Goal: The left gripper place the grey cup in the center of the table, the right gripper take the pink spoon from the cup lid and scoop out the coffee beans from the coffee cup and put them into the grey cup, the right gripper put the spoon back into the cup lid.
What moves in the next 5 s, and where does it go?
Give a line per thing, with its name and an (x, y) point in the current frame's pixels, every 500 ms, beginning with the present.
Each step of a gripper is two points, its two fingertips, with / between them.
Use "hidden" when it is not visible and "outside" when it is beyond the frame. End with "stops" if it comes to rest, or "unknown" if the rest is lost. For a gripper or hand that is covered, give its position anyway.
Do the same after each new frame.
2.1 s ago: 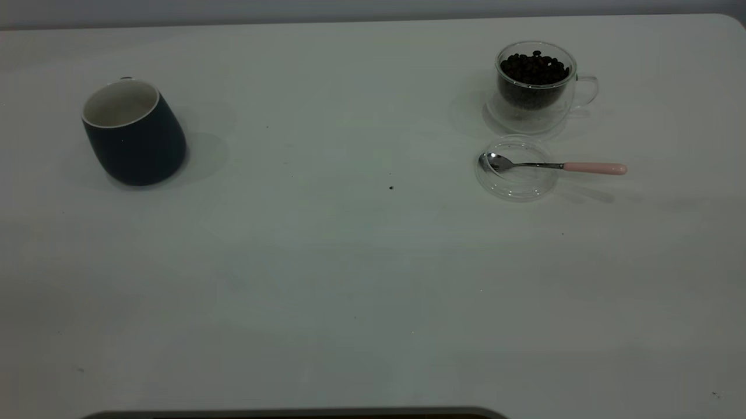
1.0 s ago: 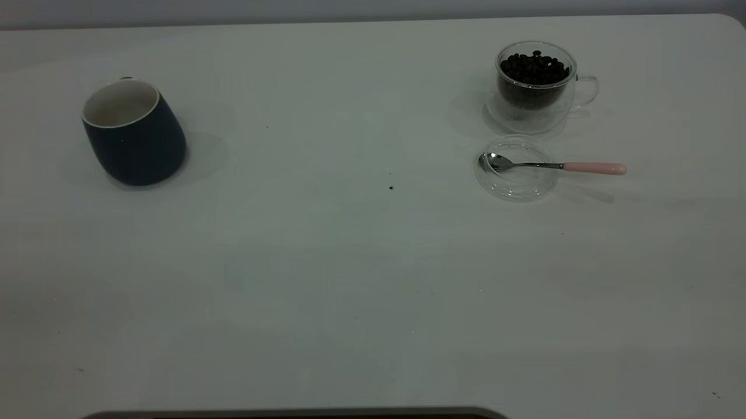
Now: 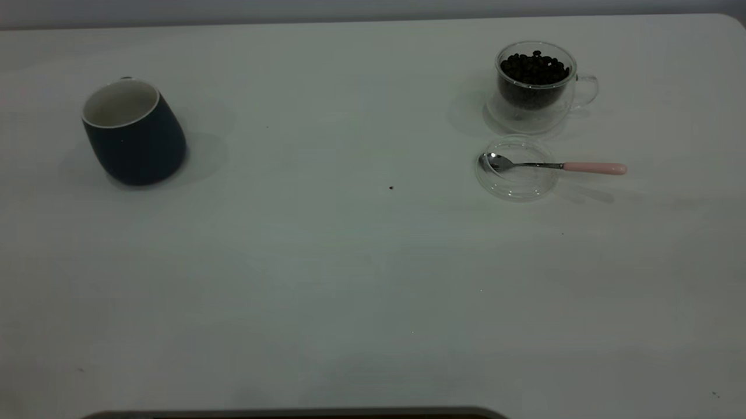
dark grey cup: (134, 132) (134, 132) (134, 132) (134, 132) (183, 128) (242, 127) (301, 125) (339, 125) stops
robot's left gripper: outside outside outside (15, 88)/(22, 130) (128, 100)/(128, 142) (260, 91)/(262, 136) (256, 32)/(267, 81) outside outside outside outside

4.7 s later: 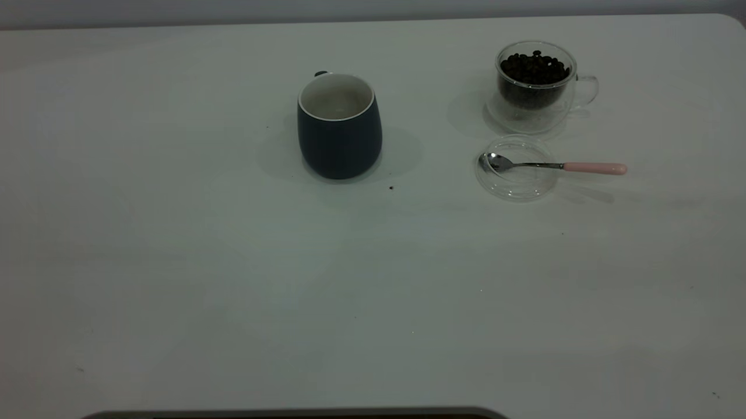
robot's right gripper: outside outside outside outside outside outside outside outside outside (694, 54)/(729, 105) (647, 114)/(669, 163)

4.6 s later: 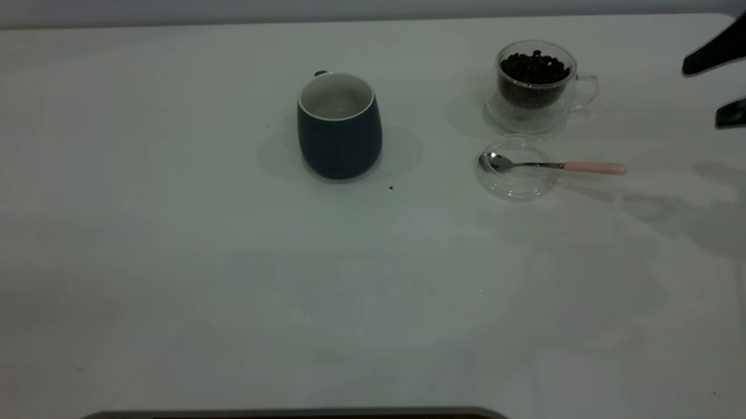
pink-handled spoon: (554, 165) (554, 165) (554, 165) (554, 165) (550, 158) (562, 131) (595, 62) (603, 40) (597, 48) (579, 55) (587, 51)
robot's right gripper: (687, 69)/(719, 119) (639, 132)/(659, 180) (614, 161)/(633, 204) (579, 151)/(598, 188) (584, 162)/(590, 173) (598, 139)/(601, 147) (637, 52)/(641, 59) (647, 29)/(654, 33) (627, 46)/(634, 48) (604, 51)/(610, 55) (618, 48)/(623, 55)

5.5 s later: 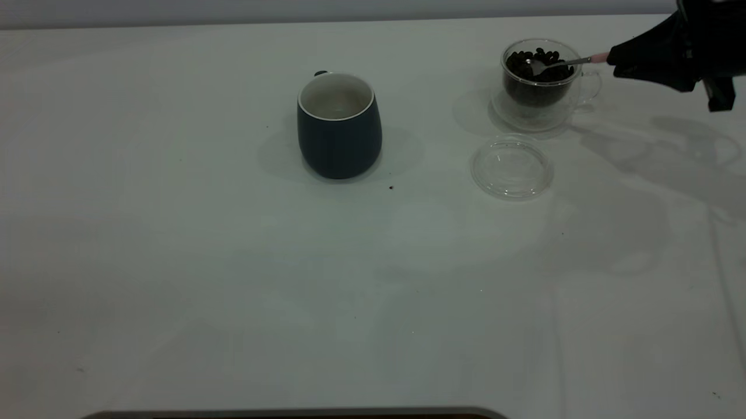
pink-handled spoon: (583, 61) (584, 60) (598, 48) (606, 32) (573, 31) (493, 45) (431, 63) (407, 71) (408, 76) (412, 74) (478, 9)
robot's right gripper: (613, 60)/(616, 68) (618, 59)/(620, 67) (641, 46)/(642, 55) (651, 30)/(651, 40) (630, 32)/(630, 41) (533, 43)/(534, 52) (468, 62)/(471, 71) (447, 65)/(450, 73) (446, 74)/(451, 80) (446, 75)/(450, 78) (541, 5)/(544, 13)

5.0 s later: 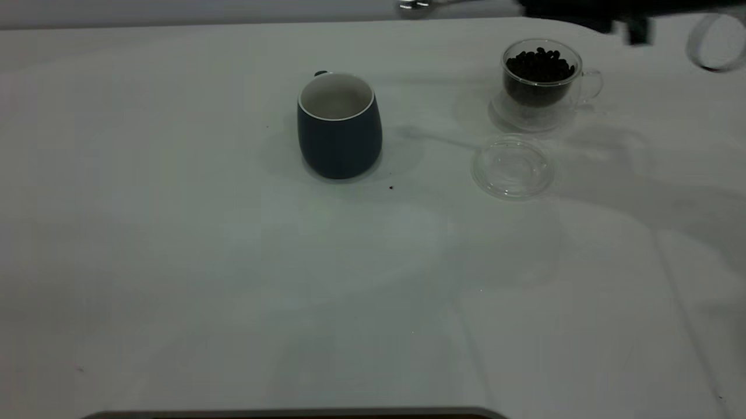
pink-handled spoon: (469, 0) (585, 115) (567, 152) (558, 152) (547, 152) (542, 152) (539, 152) (539, 153) (540, 159) stops
robot's right gripper: outside/(529, 8) (630, 121)/(633, 130) (605, 155)/(608, 163) (592, 153)/(595, 161) (580, 155)/(583, 162) (580, 159)/(584, 167) (570, 150)/(573, 158) (570, 150)/(574, 160) (565, 139)/(579, 170) (597, 146)/(612, 180) (682, 97)/(706, 128)

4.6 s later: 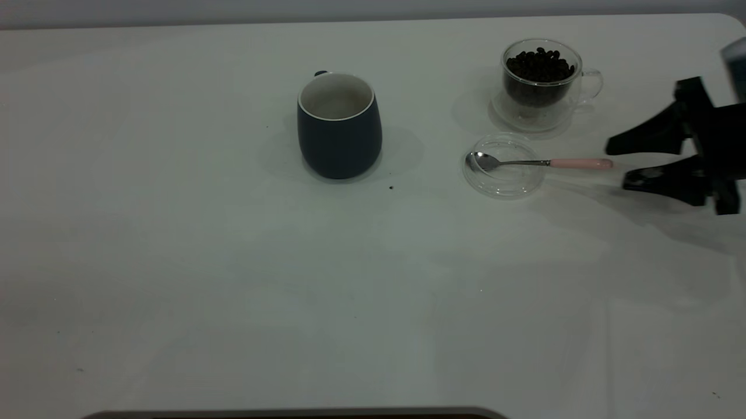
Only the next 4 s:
robot's right gripper: (611, 148)/(626, 182) (703, 77)/(733, 106) outside outside outside outside outside outside outside

